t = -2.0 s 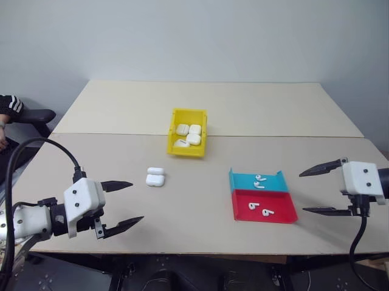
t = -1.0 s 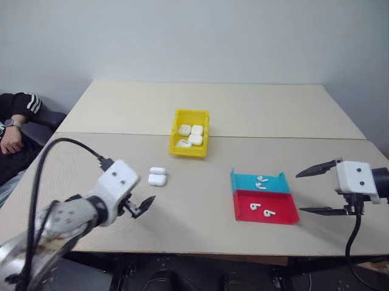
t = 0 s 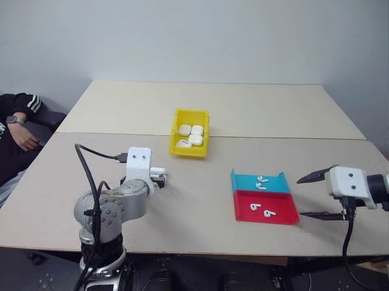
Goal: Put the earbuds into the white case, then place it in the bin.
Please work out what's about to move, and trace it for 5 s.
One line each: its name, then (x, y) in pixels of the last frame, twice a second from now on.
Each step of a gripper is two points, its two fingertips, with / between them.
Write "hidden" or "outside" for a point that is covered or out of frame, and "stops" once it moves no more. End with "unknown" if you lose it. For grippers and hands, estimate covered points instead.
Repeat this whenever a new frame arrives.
white earbud case: (156, 177) (156, 177) (157, 177) (159, 176) (160, 176) (162, 144) (194, 175) (186, 191) (187, 194) (190, 196) (191, 197)
left gripper: (137, 182)/(163, 183) (143, 182)/(166, 184) (147, 182)/(168, 183) (149, 182)/(168, 183) (150, 182)/(168, 184) (154, 141)/(174, 155) (188, 169)/(207, 189) (181, 182)/(198, 209) (182, 184)/(199, 212) (184, 186)/(201, 214) (185, 187)/(202, 214)
right gripper: (297, 182)/(299, 213) (299, 184)/(300, 215) (298, 185)/(299, 216) (298, 185)/(298, 216) (298, 185)/(297, 215) (295, 169)/(296, 201) (273, 184)/(280, 218) (269, 195)/(272, 221) (269, 202)/(272, 219) (270, 207)/(272, 218) (269, 209)/(270, 217)

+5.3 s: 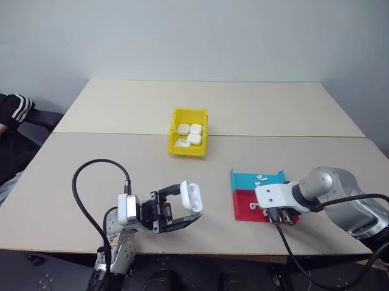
white earbud case: (191, 197) (194, 189) (197, 178) (196, 173) (186, 186) (187, 192) (188, 192) (188, 193) (189, 193) (193, 188) (202, 178)
white earbud: (269, 213) (263, 200) (256, 183) (252, 170) (257, 170) stops
white earbud: (254, 206) (254, 206) (254, 206) (254, 206) (254, 206) (254, 206) (254, 206) hidden hidden hidden (263, 118)
left gripper: (186, 187)/(202, 214) (189, 179)/(206, 207) (192, 168)/(210, 199) (191, 163)/(208, 195) (182, 176)/(196, 205) (182, 182)/(195, 210) (183, 183)/(196, 210) (183, 183)/(196, 210) (184, 183)/(197, 210) (189, 177)/(203, 206) (197, 167)/(213, 198)
right gripper: (268, 210)/(269, 216) (264, 181)/(263, 189) (259, 146)/(256, 156) (257, 128)/(253, 139) (261, 173)/(261, 185) (258, 196)/(261, 208) (254, 201)/(257, 212) (254, 202)/(256, 210) (253, 203)/(255, 209) (255, 176)/(255, 183) (258, 130)/(255, 141)

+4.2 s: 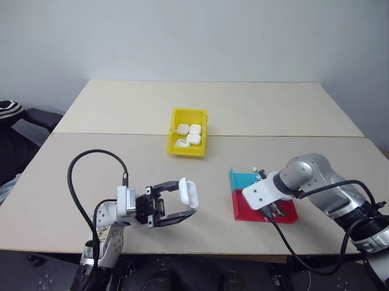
white earbud case: (188, 194) (197, 184) (205, 173) (213, 171) (215, 171) (214, 171) (211, 175) (196, 176) (194, 184) stops
white earbud: hidden hidden (263, 118) (231, 138) (218, 154) (219, 161) (215, 167) (200, 168) (198, 176) stops
left gripper: (184, 184)/(197, 211) (192, 173)/(207, 203) (200, 162)/(218, 195) (208, 161)/(227, 193) (210, 161)/(229, 193) (209, 161)/(227, 193) (206, 164)/(222, 195) (191, 165)/(206, 195) (190, 173)/(204, 202) stops
right gripper: (253, 203)/(255, 209) (256, 157)/(255, 166) (259, 112)/(255, 124) (226, 130)/(224, 145) (215, 146)/(213, 160) (216, 149)/(215, 167) (241, 157)/(243, 175) (255, 164)/(257, 176) (255, 173)/(258, 184) (255, 178)/(257, 187) (255, 180)/(257, 187)

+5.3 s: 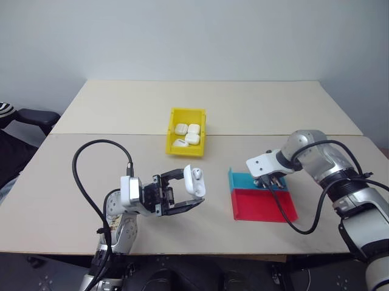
white earbud case: (194, 181) (195, 180) (203, 170) (219, 160) (227, 158) (227, 158) (226, 157) (232, 159) (236, 162) (229, 144) (206, 117)
white earbud: (197, 173) (198, 171) (206, 161) (223, 152) (231, 150) (231, 149) (229, 149) hidden hidden hidden hidden
white earbud: (257, 184) (253, 168) (271, 126) (262, 124) (243, 147) (237, 158) (233, 161) (238, 165) hidden hidden hidden
left gripper: (190, 172)/(205, 199) (191, 169)/(207, 198) (197, 160)/(215, 190) (213, 151)/(229, 183) (221, 149)/(237, 180) (222, 149)/(237, 179) (221, 149)/(236, 179) (226, 149)/(239, 178) (230, 150)/(242, 178) (222, 135)/(235, 159) (198, 112)/(214, 128)
right gripper: (255, 181)/(257, 186) (252, 165)/(253, 171) (269, 123)/(265, 133) (260, 119)/(253, 132) (243, 142)/(236, 155) (238, 152)/(231, 165) (236, 156)/(230, 172) (230, 149)/(227, 159) (223, 150)/(222, 154) (231, 145)/(230, 149) (249, 135)/(248, 139)

